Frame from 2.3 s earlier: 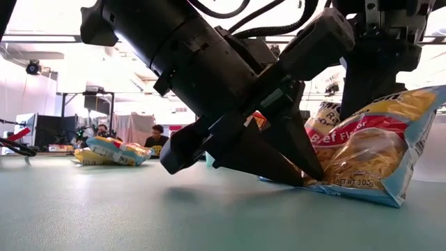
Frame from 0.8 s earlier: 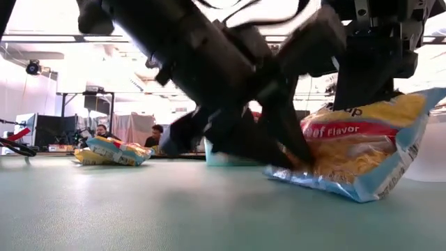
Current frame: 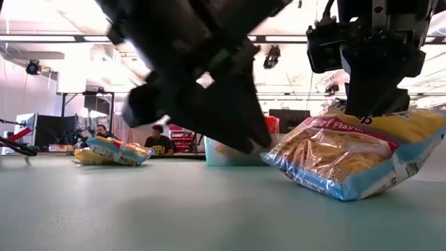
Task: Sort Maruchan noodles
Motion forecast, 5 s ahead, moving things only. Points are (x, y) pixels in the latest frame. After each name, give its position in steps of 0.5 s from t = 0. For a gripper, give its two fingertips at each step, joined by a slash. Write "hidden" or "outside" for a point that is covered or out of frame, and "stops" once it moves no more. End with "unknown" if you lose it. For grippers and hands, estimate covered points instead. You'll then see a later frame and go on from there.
blue and yellow beef ramen packet: (357, 151) (359, 138) (360, 139) (359, 141) (364, 140) (364, 140) (364, 140) (364, 141) (364, 142) (364, 146) (361, 146)
left gripper: (250, 151)/(269, 146) (241, 145)/(259, 139) (262, 125)/(280, 118) (300, 165)/(319, 158) (311, 186)/(329, 174) (311, 186)/(329, 174) (311, 186)/(329, 174) (311, 186)/(330, 174) (311, 186)/(329, 174) (285, 179)/(304, 174) (268, 170)/(287, 167)
right gripper: (348, 119)/(362, 125) (337, 101)/(353, 109) (333, 98)/(350, 106) (332, 98)/(349, 106) (335, 99)/(353, 106) (344, 99)/(367, 107) (339, 101)/(373, 108) (334, 116)/(367, 115) (337, 123)/(362, 122) (342, 121)/(364, 123) (342, 117)/(361, 121)

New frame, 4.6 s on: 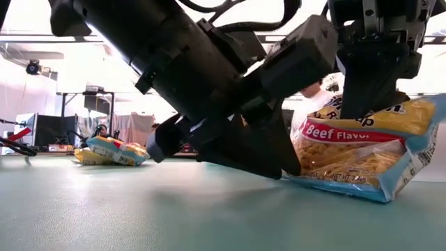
blue and yellow beef ramen packet: (364, 146) (360, 145) (359, 144) (362, 144) (370, 144) (374, 144) (370, 140) (373, 141) (377, 145) (379, 148) (378, 148)
left gripper: (279, 178)/(299, 174) (266, 169)/(284, 165) (264, 161)/(281, 157) (279, 163)/(297, 159) (294, 181)/(314, 174) (301, 185)/(321, 178) (304, 185)/(324, 179) (307, 185)/(328, 180) (311, 185)/(331, 180) (315, 184)/(333, 178) (319, 184)/(338, 177)
right gripper: (343, 121)/(364, 123) (341, 116)/(360, 120) (339, 115)/(357, 119) (343, 112)/(360, 118) (345, 108)/(367, 114) (344, 108)/(371, 113) (335, 102)/(360, 108) (339, 103)/(365, 109) (345, 108)/(372, 112) (345, 115)/(373, 117) (341, 119)/(364, 120)

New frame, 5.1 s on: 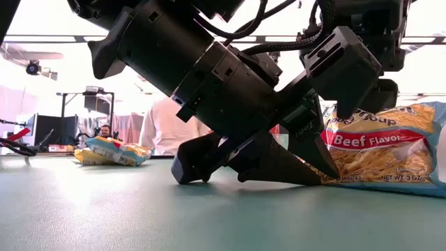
blue and yellow beef ramen packet: (378, 149) (375, 146) (373, 142) (368, 137) (350, 116) (341, 82) (379, 65) (414, 91) hidden hidden hidden
left gripper: (320, 183)/(339, 177) (320, 183)/(338, 177) (320, 183)/(337, 176) (275, 181)/(294, 176) (268, 182)/(286, 176) (265, 182)/(283, 176) (262, 182)/(281, 176) (262, 182)/(280, 176) (263, 181)/(281, 176) stops
right gripper: (340, 120)/(362, 121) (339, 135)/(356, 128) (338, 142)/(352, 131) (343, 135)/(354, 126) (324, 107)/(337, 102) (331, 82)/(340, 78) (371, 69)/(379, 66) (410, 92)/(418, 88) outside outside outside

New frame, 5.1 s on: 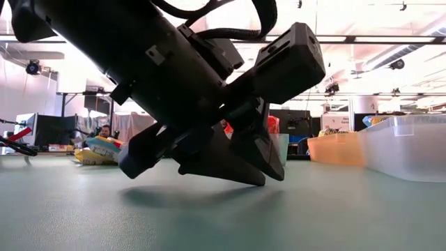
yellow creamy chicken ramen packet: hidden hidden hidden hidden hidden (407, 176) (367, 173) (343, 172) (343, 172) (328, 168) (298, 163)
left gripper: (264, 184)/(283, 179) (270, 188)/(291, 182) (274, 185)/(297, 179) (278, 184)/(302, 177) (277, 184)/(300, 177) (275, 185)/(298, 178) (261, 190)/(285, 183) (249, 183)/(273, 175) (244, 182)/(268, 174) (242, 183)/(265, 176) (240, 184)/(263, 176)
right gripper: outside outside outside outside outside outside outside (297, 133)/(307, 135) (352, 137)/(372, 133) (323, 149)/(336, 151) (281, 149)/(290, 150)

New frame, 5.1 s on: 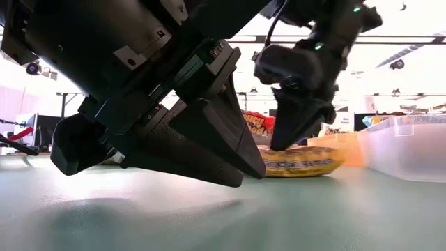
yellow creamy chicken ramen packet: (293, 162) (287, 161) (280, 161) (278, 161) (277, 161) (277, 162) (277, 162) (277, 163) (277, 162) (277, 159) (276, 156)
left gripper: (240, 184)/(263, 176) (255, 168)/(273, 159) (270, 152)/(284, 141) (282, 142)/(295, 135) (279, 149)/(293, 145) (279, 151)/(292, 150) (276, 155)/(290, 152) (273, 158)/(288, 155) (271, 163)/(286, 159) (268, 168)/(284, 166) (266, 174)/(282, 172)
right gripper: (273, 149)/(281, 150) (289, 138)/(296, 139) (305, 127)/(312, 128) (305, 117)/(311, 118) (296, 115)/(301, 115) (290, 114)/(298, 115) (290, 112)/(301, 112) (289, 111)/(304, 110) (289, 113)/(308, 113) (290, 123)/(315, 124) (291, 132)/(323, 135)

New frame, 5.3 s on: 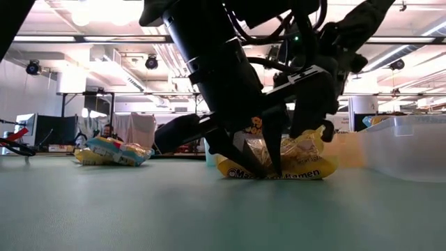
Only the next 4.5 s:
yellow creamy chicken ramen packet: (276, 155) (274, 152) (271, 150) (269, 148) (271, 147) (256, 134) (265, 115) (282, 96) (305, 89) (338, 100)
left gripper: (264, 177)/(280, 176) (258, 177)/(275, 176) (252, 178)/(269, 175) (247, 178)/(263, 174) (232, 180)/(251, 174) (230, 181)/(248, 175) (230, 179)/(249, 173) (232, 177)/(250, 170) (232, 174)/(249, 168) (231, 171)/(247, 165)
right gripper: (292, 138)/(327, 142) (287, 136)/(323, 142) (281, 134)/(319, 143) (276, 132)/(316, 144) (274, 131)/(315, 140) (261, 118)/(299, 127) (272, 103)/(302, 110) (292, 89)/(310, 93) (314, 84)/(325, 85) (340, 95)/(352, 91)

